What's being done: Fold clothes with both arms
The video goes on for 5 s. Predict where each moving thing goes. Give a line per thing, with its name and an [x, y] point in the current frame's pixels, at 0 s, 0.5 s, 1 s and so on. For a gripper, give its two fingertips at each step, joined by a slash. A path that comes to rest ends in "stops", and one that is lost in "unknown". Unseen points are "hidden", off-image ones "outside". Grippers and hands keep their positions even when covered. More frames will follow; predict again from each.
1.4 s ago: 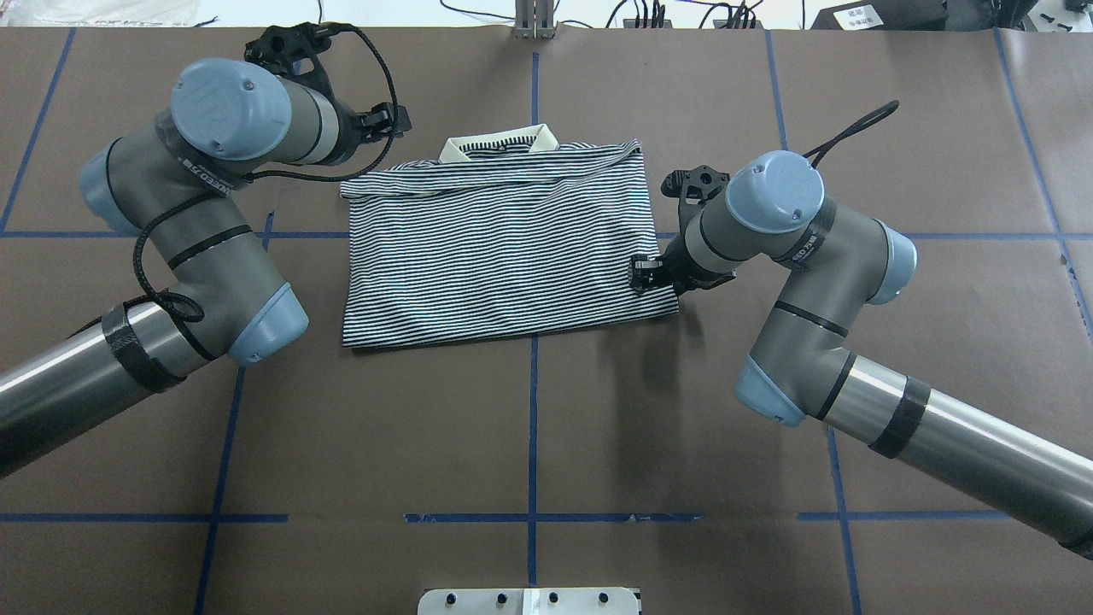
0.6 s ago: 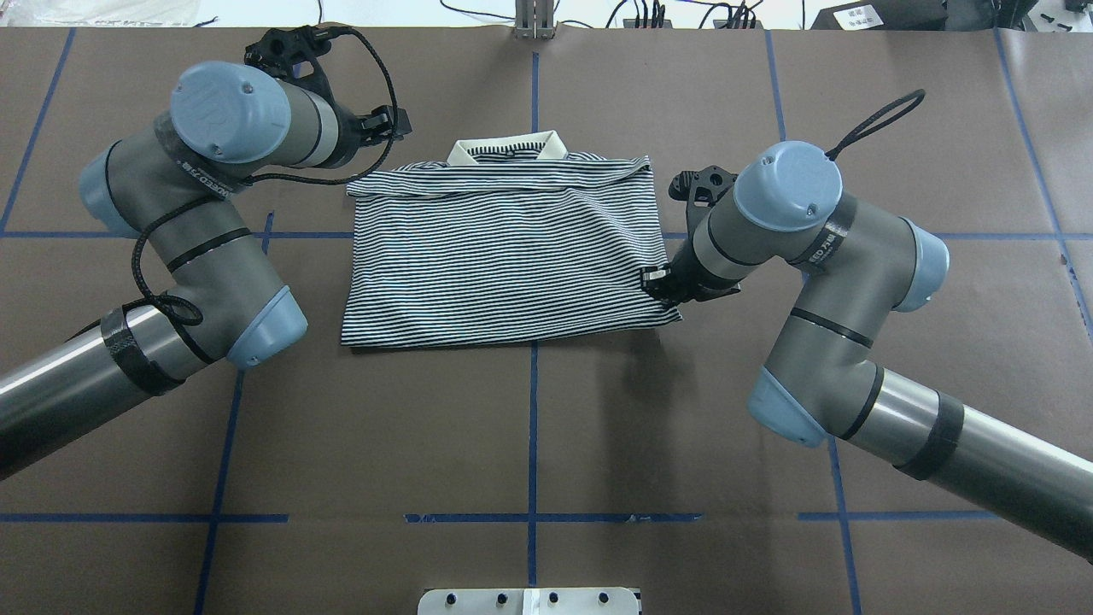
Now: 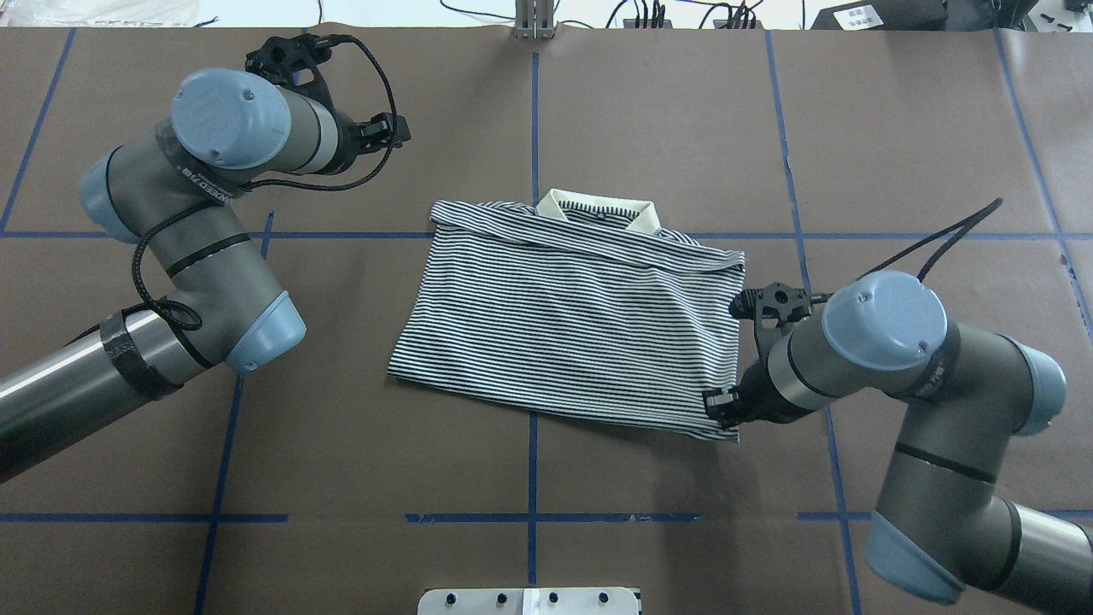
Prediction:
striped shirt with cream collar: [574, 314] [591, 347] [609, 379] [626, 412] [627, 413] [627, 413] [627, 413] [627, 413] [596, 393] [559, 368] [526, 339]
robot's left gripper: [338, 159]/[398, 140] [346, 173]/[405, 154] [364, 208]/[425, 188] [385, 371]/[445, 340] [418, 435]/[469, 398] [414, 427]/[460, 389] [421, 423]/[463, 388] [431, 420]/[463, 394] [445, 400]/[447, 399] [409, 317]/[411, 315] [398, 203]/[400, 202]
robot's right gripper: [722, 416]/[723, 416] [756, 541]/[757, 541] [739, 547]/[766, 544] [686, 434]/[753, 434] [687, 388]/[754, 392] [687, 386]/[754, 390] [688, 385]/[755, 389] [690, 379]/[757, 384] [693, 373]/[760, 378] stops

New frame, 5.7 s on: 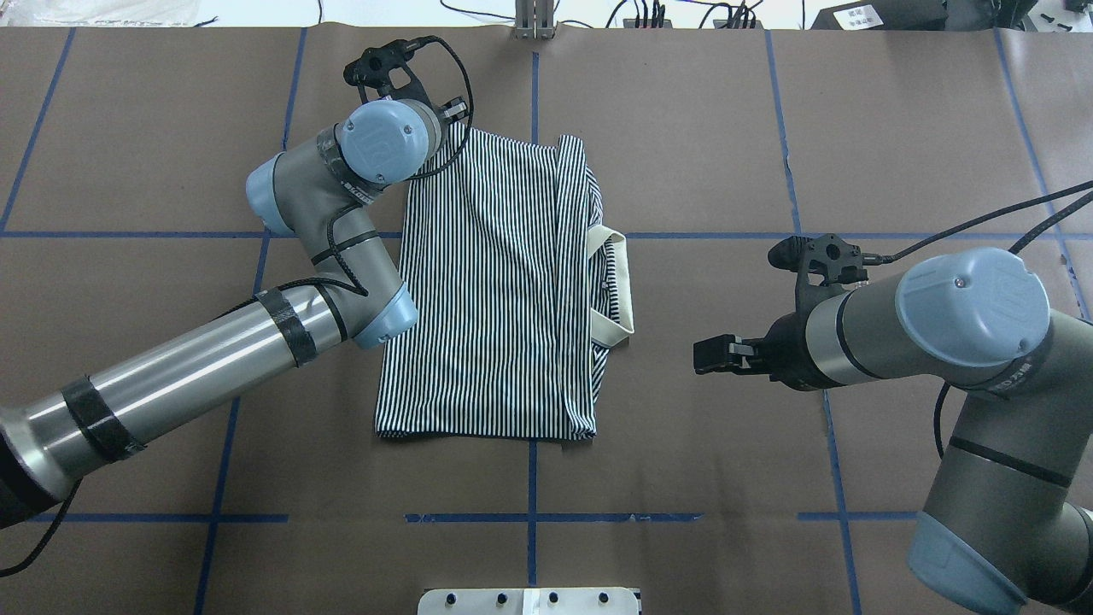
robot's left gripper: [434, 125]/[436, 124] [415, 121]/[449, 106] [389, 137]/[444, 121] [345, 160]/[403, 155] [343, 163]/[404, 159] stops
robot's right gripper: [699, 366]/[766, 372] [679, 356]/[746, 362] [641, 348]/[708, 350] [578, 373]/[644, 362] [554, 420]/[611, 395] [548, 421]/[586, 402] [562, 418]/[579, 409] [569, 417]/[575, 414] [583, 398]/[583, 398] [616, 394]/[617, 394] [645, 413]/[645, 412]

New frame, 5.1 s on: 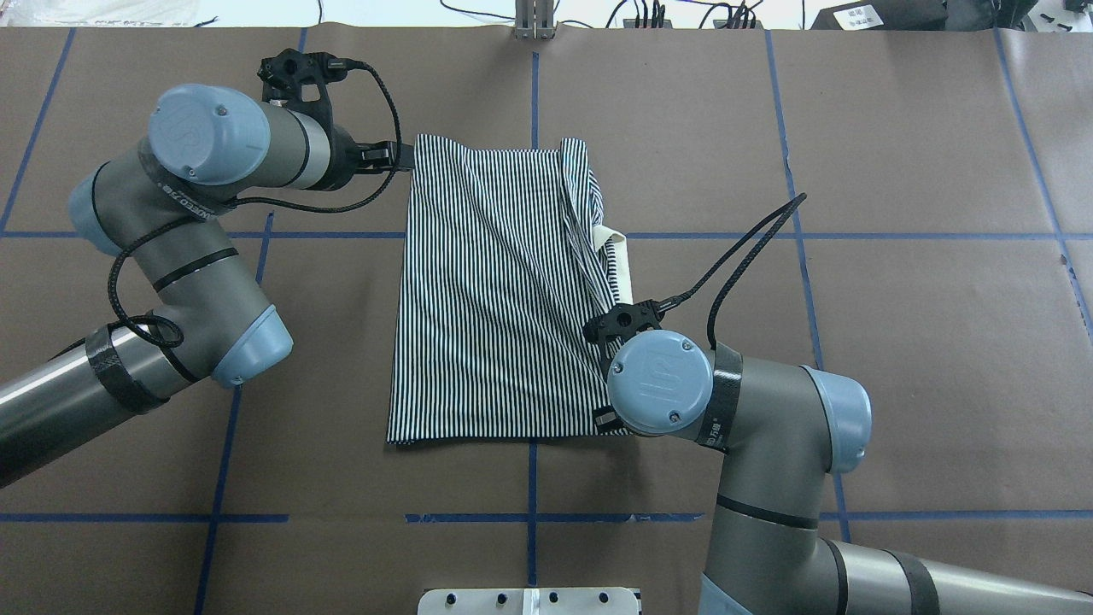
robot's left gripper: [345, 169]/[406, 165] [346, 169]/[406, 164] [347, 168]/[408, 164] [347, 167]/[408, 163] [346, 167]/[407, 162] [347, 167]/[408, 162] [351, 165]/[412, 160] [352, 165]/[413, 160] [354, 162]/[415, 156] [362, 160]/[424, 150] [370, 162]/[431, 147]
robot's right gripper: [649, 414]/[650, 414] [642, 413]/[667, 405] [615, 333]/[675, 313] [582, 280]/[639, 261] [579, 281]/[636, 263] [594, 280]/[651, 262] [652, 259]/[709, 240] [667, 221]/[726, 200] [600, 173]/[659, 154] [568, 159]/[627, 147] [571, 192]/[627, 176]

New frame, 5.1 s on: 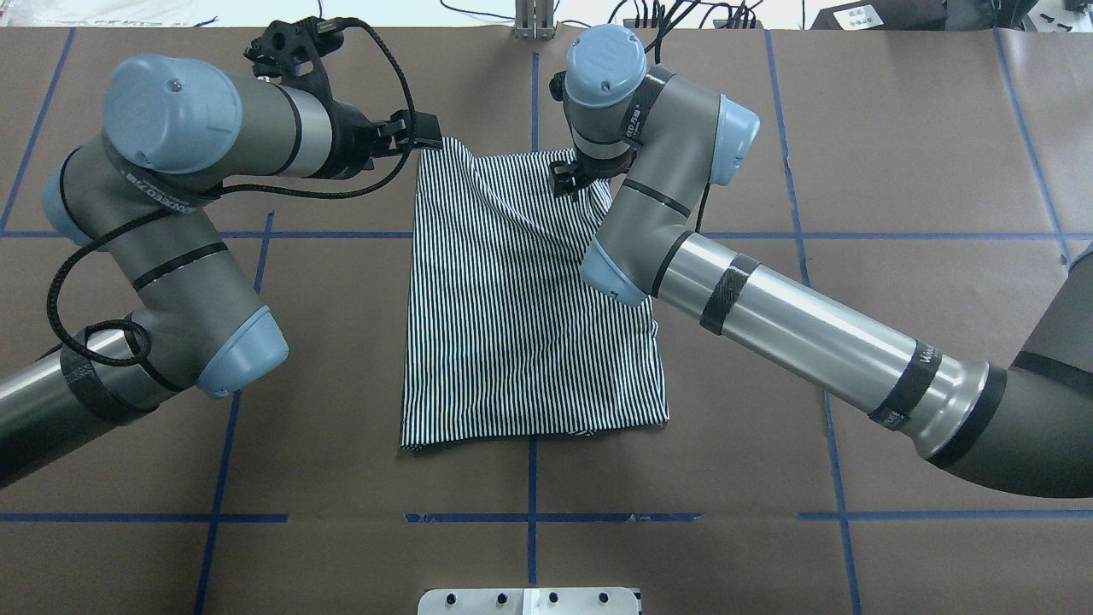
robot's left gripper: [373, 161]/[434, 144] [380, 157]/[442, 137] [383, 155]/[445, 135] [384, 156]/[446, 136] [384, 184]/[445, 160] [371, 268]/[427, 229] [382, 383]/[431, 338] [389, 431]/[436, 384] [393, 455]/[439, 410] [392, 451]/[435, 409] [393, 444]/[429, 409]
robot's right gripper: [575, 196]/[630, 179] [588, 203]/[641, 184] [610, 194]/[662, 172] [639, 170]/[692, 146] [622, 154]/[677, 132] [615, 226]/[679, 217] [587, 258]/[655, 264] stops

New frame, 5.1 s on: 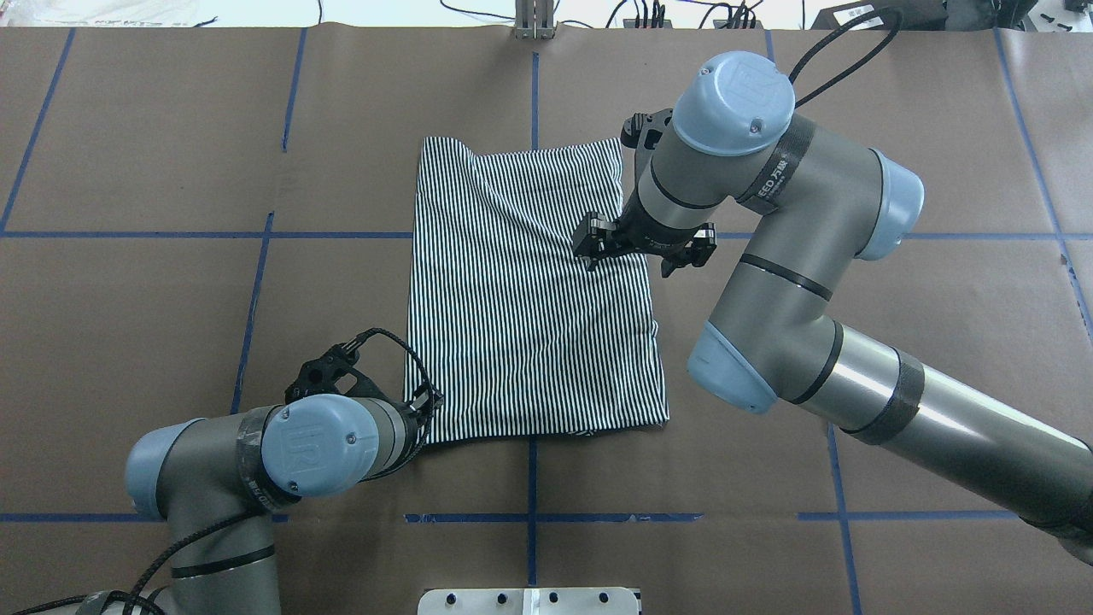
robot's left gripper: [396, 442]/[429, 411] [398, 443]/[429, 413] [403, 440]/[429, 416] [419, 427]/[421, 426] stops
robot's right gripper: [592, 266]/[659, 271] [595, 269]/[663, 274] [595, 270]/[663, 275] [599, 272]/[666, 277] [601, 290]/[665, 313] [580, 338]/[630, 382] [564, 375]/[606, 428] [563, 386]/[602, 441] [572, 393]/[610, 446] [578, 401]/[615, 453] [580, 406]/[616, 455]

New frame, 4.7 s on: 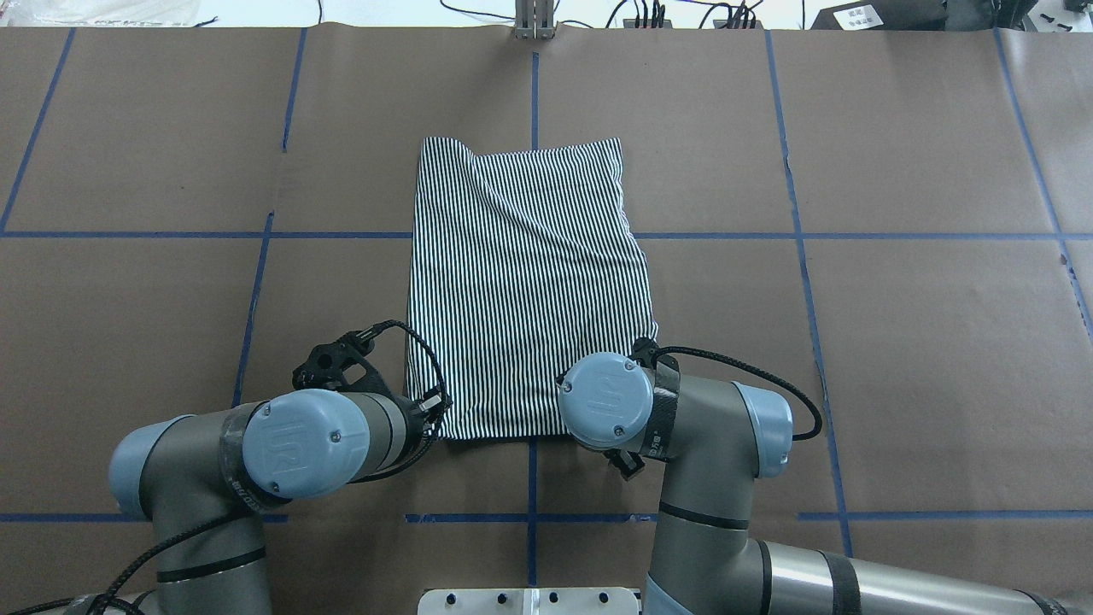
striped shirt with cream collar: [528, 297] [528, 297] [528, 297] [528, 297] [528, 297] [528, 297] [527, 304] [522, 341] [518, 363] [517, 320] [517, 307]
robot's left gripper: [424, 423]/[425, 422] [422, 423]/[424, 422] [422, 423]/[423, 422] [423, 423]/[424, 422] [423, 423]/[425, 422] [423, 422]/[425, 421] [429, 421]/[431, 420] [436, 445]/[438, 444] [425, 496]/[427, 494] [421, 428]/[423, 426] [427, 297]/[428, 296]
robot's right gripper: [579, 403]/[616, 455] [581, 407]/[615, 453] [580, 407]/[607, 443] [583, 412]/[594, 428] [579, 409]/[586, 418] [578, 408]/[580, 410] [572, 407]/[574, 410] [573, 452]/[575, 455] [574, 468]/[577, 470] [569, 358]/[571, 360] [552, 275]/[554, 277]

